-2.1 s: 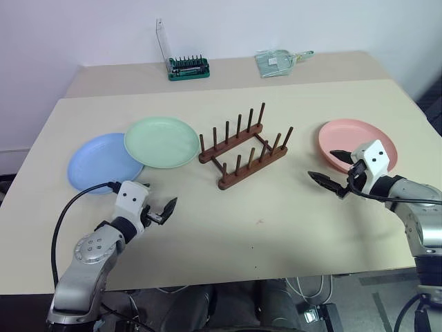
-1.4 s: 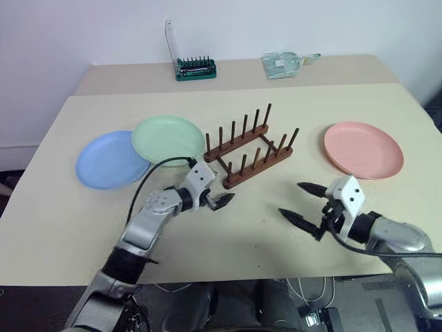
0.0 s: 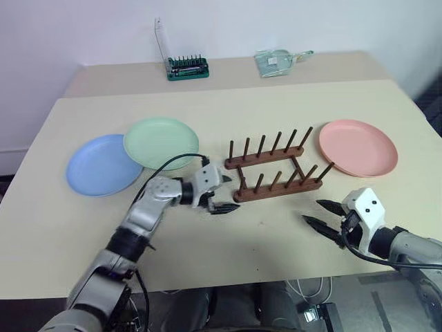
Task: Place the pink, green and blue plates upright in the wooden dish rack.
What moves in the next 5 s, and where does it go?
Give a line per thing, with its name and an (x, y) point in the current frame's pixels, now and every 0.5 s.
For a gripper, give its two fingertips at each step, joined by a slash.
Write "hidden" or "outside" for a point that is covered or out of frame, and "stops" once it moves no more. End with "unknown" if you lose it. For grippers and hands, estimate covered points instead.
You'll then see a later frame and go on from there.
wooden dish rack: (275, 170) (279, 170) (280, 157) (277, 150) stops
pink plate: (358, 148) (362, 150) (360, 150) (358, 149) (361, 145) (364, 133) (340, 102) (327, 99) (325, 106) (323, 113) (322, 115)
green plate: (161, 143) (167, 142) (167, 142) (164, 143) (162, 143) (161, 143) (159, 143) (159, 143) (160, 142) (161, 141) (166, 134)
left gripper: (240, 205)/(232, 180) (243, 207)/(241, 197) (247, 191)/(245, 186) (246, 185)/(243, 180) (247, 191)/(245, 186) (252, 193)/(249, 188) (249, 193)/(246, 188) (230, 184)/(227, 180) (187, 160)/(183, 162) (144, 136)/(140, 143) (137, 130)/(134, 136)
right gripper: (302, 215)/(316, 201) (306, 202)/(311, 197) (307, 185)/(311, 181) (325, 180)/(336, 169) (351, 178)/(368, 162) (351, 158)/(355, 151) (342, 118)/(347, 115) (325, 111)/(330, 106) (299, 123)/(305, 110) (272, 135)/(280, 113) (258, 156)/(266, 130)

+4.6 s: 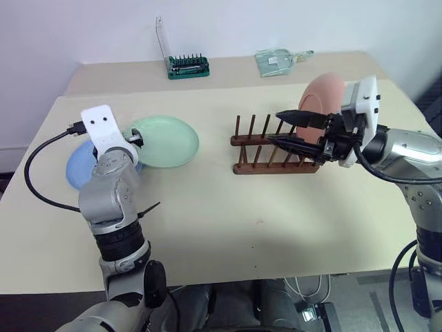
wooden dish rack: (276, 149) (276, 149) (274, 149) (270, 149) (267, 148) (264, 148) stops
pink plate: (323, 115) (322, 115) (320, 115) (315, 115) (310, 114) (307, 114) (307, 114) (307, 116) (309, 119) (311, 120) (308, 120)
green plate: (162, 141) (168, 131) (191, 113) (223, 94) (230, 89) (256, 78) (275, 88) (277, 107) (274, 121) (276, 121) (273, 121)
blue plate: (105, 163) (104, 163) (102, 163) (98, 165) (95, 167) (92, 169) (92, 169) (92, 169) (93, 168) (95, 166) (121, 132)
left gripper: (135, 131)/(131, 140) (138, 127)/(135, 133) (155, 108)/(153, 112) (166, 71)/(163, 75) (125, 17)/(123, 24) (151, 109)/(141, 104) (221, 184)/(205, 168) (216, 173)/(194, 158) (173, 154)/(150, 149) (72, 164)/(66, 176) (94, 145)/(91, 151)
right gripper: (267, 138)/(275, 114) (255, 160)/(264, 134) (241, 167)/(247, 136) (231, 149)/(232, 122) (237, 129)/(235, 127) (257, 107)/(259, 103) (273, 97)/(279, 95) (276, 102)/(288, 91) (261, 113)/(279, 86) (217, 162)/(223, 130) (211, 178)/(216, 144)

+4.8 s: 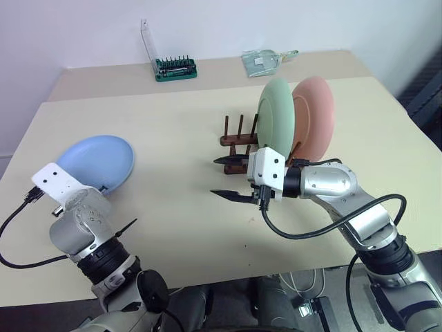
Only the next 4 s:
wooden dish rack: (266, 148) (260, 148) (255, 148) (253, 148) (253, 148) (253, 148) (253, 148) (257, 148) (260, 148)
pink plate: (310, 120) (304, 118) (299, 117) (296, 117) (296, 117) (296, 117) (296, 117) (299, 118) (302, 119)
green plate: (276, 122) (269, 121) (264, 120) (263, 120) (262, 120) (262, 120) (262, 120) (266, 121) (269, 121)
blue plate: (94, 167) (162, 81) (186, 76) (194, 70) (195, 65) (213, 85) (224, 105) (229, 113) (234, 121)
left gripper: (77, 187)/(75, 194) (119, 82)/(117, 86) (92, 61)/(88, 66) (36, 39)/(32, 45) (43, 72)/(37, 74) (143, 141)/(131, 135) (202, 184)/(186, 171) (195, 185)/(179, 174) (188, 187)/(172, 177)
right gripper: (210, 191)/(213, 161) (213, 160)/(220, 119) (213, 137)/(215, 110) (213, 126)/(211, 115) (206, 115)/(205, 109) (213, 110)/(217, 106) (228, 118)/(234, 115) (274, 150)/(285, 139) (320, 181)/(335, 164)

